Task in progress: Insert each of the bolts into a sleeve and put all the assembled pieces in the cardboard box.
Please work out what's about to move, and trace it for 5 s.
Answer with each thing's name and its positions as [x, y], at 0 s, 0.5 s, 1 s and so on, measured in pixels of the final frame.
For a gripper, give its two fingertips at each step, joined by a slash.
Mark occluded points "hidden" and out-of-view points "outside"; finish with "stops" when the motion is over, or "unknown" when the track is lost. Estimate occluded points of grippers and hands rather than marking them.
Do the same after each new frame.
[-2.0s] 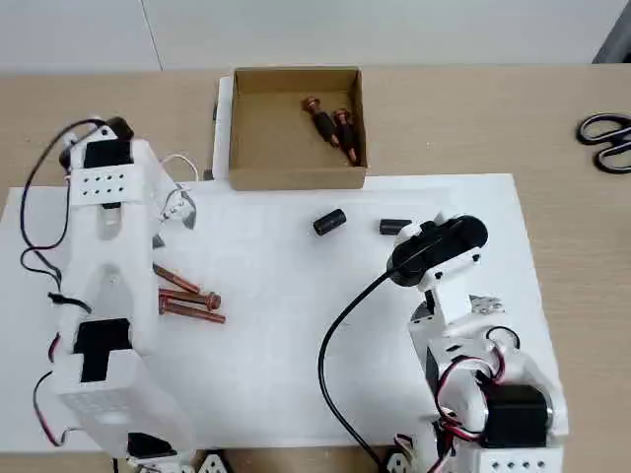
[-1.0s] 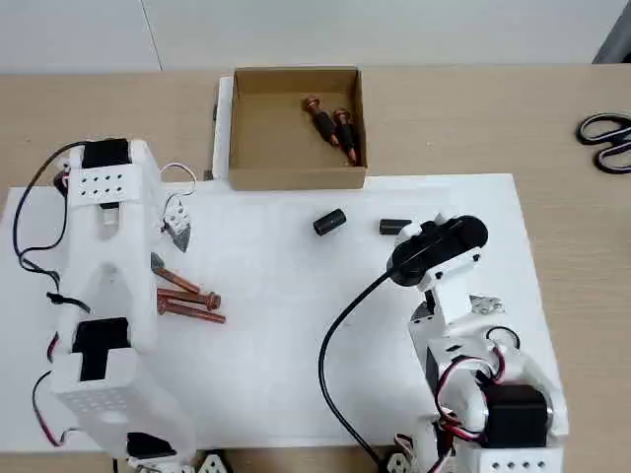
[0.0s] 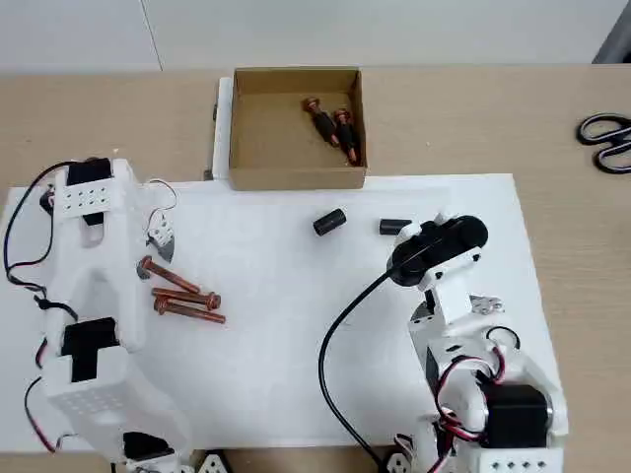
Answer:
copper bolt: [170, 275] [170, 276] [171, 277] [173, 240] [175, 164] [173, 150] [165, 189] [161, 223] [183, 232] [235, 228] [247, 241]
copper bolt: [188, 311] [186, 322] [184, 332] [183, 336] [183, 336] [183, 336] [183, 336] [183, 336] [183, 336] hidden hidden
black sleeve: hidden hidden hidden hidden hidden hidden hidden hidden [319, 300] [305, 298] [312, 294]
left gripper: [147, 279]/[170, 263] [151, 278]/[170, 266] [156, 278]/[170, 269] [159, 238]/[171, 229] [163, 159]/[175, 151] [163, 148]/[178, 142] [157, 192]/[176, 185] [154, 229]/[177, 222] [175, 234]/[197, 226] [221, 222]/[247, 219] [227, 236]/[251, 229]
right gripper: [412, 275]/[431, 267] [412, 275]/[431, 267] [412, 275]/[431, 267] [413, 273]/[432, 265] [417, 262]/[436, 254] [412, 259]/[431, 251] [393, 278]/[411, 269] [366, 296]/[383, 285] [315, 307]/[329, 292] [300, 306]/[314, 290] [306, 302]/[321, 286]

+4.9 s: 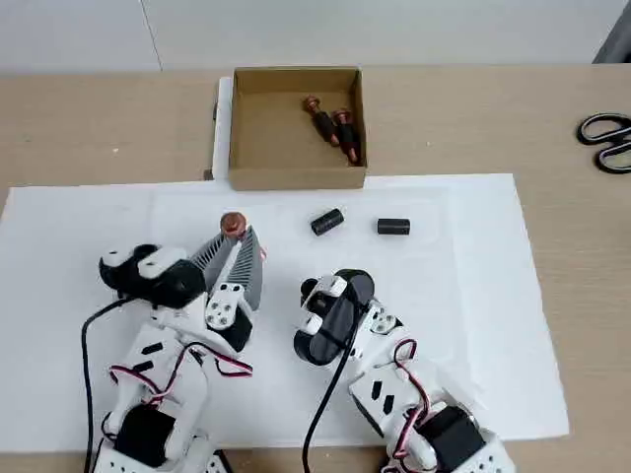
copper bolt: [246, 238] [250, 253] [265, 265] [268, 262] [269, 274] [276, 277] [276, 277] [279, 282] [281, 288] [285, 298] [288, 304]
black sleeve: [313, 293] [312, 299] [298, 303] [298, 306] [300, 299] [298, 303] [300, 302] [299, 301] [299, 301] [295, 305] [295, 308]
left gripper: [226, 233]/[250, 227] [234, 247]/[253, 239] [248, 258]/[267, 250] [249, 259]/[270, 248] [249, 266]/[270, 258] [259, 270]/[279, 263] [259, 270]/[279, 263] [261, 275]/[282, 268] [263, 281]/[284, 274] [267, 290]/[288, 283] [272, 297]/[293, 290]
right gripper: [307, 301]/[321, 285] [306, 305]/[320, 290] [294, 310]/[307, 294] [293, 313]/[307, 296] [295, 306]/[309, 291] [293, 309]/[307, 294] [294, 308]/[308, 293] [293, 308]/[307, 291] [293, 308]/[306, 290] [288, 305]/[299, 285] [287, 305]/[298, 285]

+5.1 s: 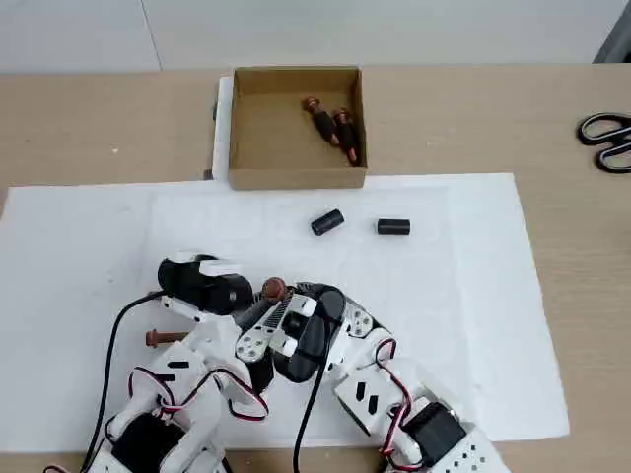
copper bolt: [289, 305] [300, 306] [300, 303] [300, 303] [312, 298] [348, 277] [386, 226] [387, 156] [343, 105] [315, 105] [310, 129]
black sleeve: [295, 308] [301, 308] [302, 306] [302, 306] [314, 301] [349, 280] hidden hidden hidden hidden hidden
left gripper: [273, 298]/[294, 291] [281, 292]/[301, 296] [280, 287]/[301, 293] [266, 276]/[300, 285] [232, 260]/[256, 264] [183, 252]/[195, 252] [163, 254]/[175, 254] [165, 255]/[176, 255] [165, 255]/[176, 255] [164, 258]/[176, 258] [163, 262]/[175, 262]
right gripper: [287, 305]/[298, 285] [290, 303]/[300, 281] [290, 298]/[300, 277] [289, 298]/[299, 277] [301, 293]/[313, 273] [334, 274]/[353, 259] [371, 222]/[393, 213] [372, 154]/[394, 146] [329, 105]/[351, 97] [307, 103]/[332, 93] [310, 124]/[340, 113]

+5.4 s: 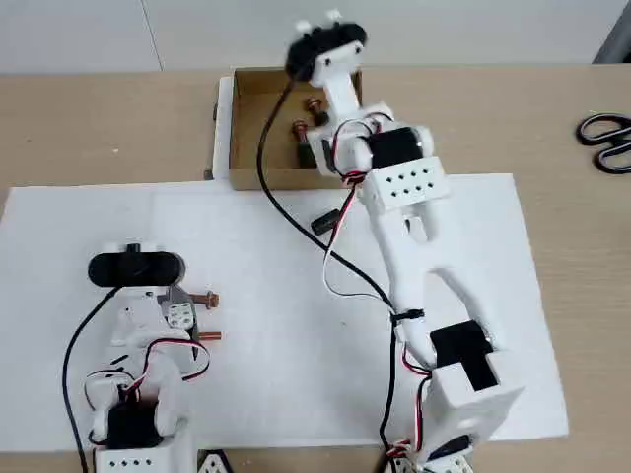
left gripper: [162, 265]/[174, 265] [157, 277]/[170, 276] stops
right gripper: [312, 140]/[347, 128] [357, 177]/[379, 181] [381, 200]/[394, 217] [389, 207]/[394, 230] [394, 210]/[391, 234] [396, 213]/[389, 236] [394, 215]/[386, 236] [390, 216]/[381, 235] [390, 216]/[381, 233] [392, 216]/[384, 233] [396, 216]/[389, 232]

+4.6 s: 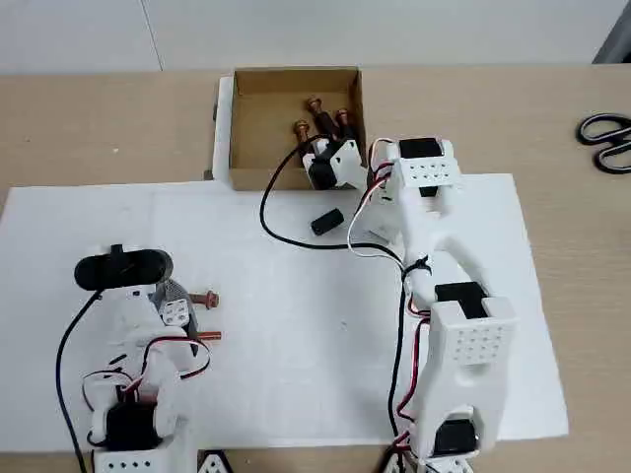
black sleeve: hidden hidden hidden hidden [452, 238] [485, 266] [500, 315] [509, 341] hidden hidden hidden
left gripper: [155, 281]/[168, 280] [155, 281]/[168, 280] [155, 281]/[168, 280] [155, 281]/[168, 280] [146, 276]/[159, 275] [130, 243]/[144, 241] [124, 231]/[139, 229] [131, 251]/[144, 254] [142, 263]/[150, 272] [154, 275]/[157, 290] [165, 284]/[165, 306]
right gripper: [392, 216]/[385, 233] [397, 216]/[390, 232] [403, 214]/[396, 230] [406, 206]/[399, 221] [441, 224]/[444, 240] [485, 257]/[489, 273] [502, 306]/[502, 322] [513, 332]/[511, 347] [515, 331]/[512, 346] stops

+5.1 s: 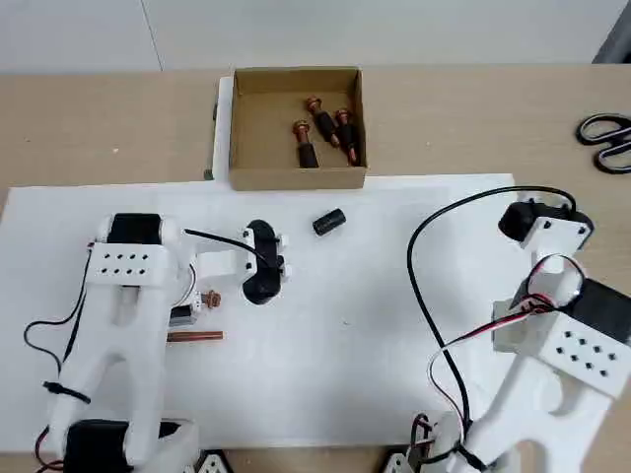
copper bolt: [187, 298] [187, 298] [187, 298] [187, 298] [187, 297] [187, 296] [186, 301] [184, 308] [185, 296] [186, 278] hidden
left gripper: [167, 285]/[167, 308] [180, 281]/[181, 308] [189, 273]/[190, 298] [189, 281]/[190, 306] [189, 285]/[190, 310] [192, 283]/[193, 306] [193, 290]/[194, 308] [194, 302]/[195, 313] [195, 289]/[196, 302] [192, 257]/[194, 270] [181, 224]/[187, 235]

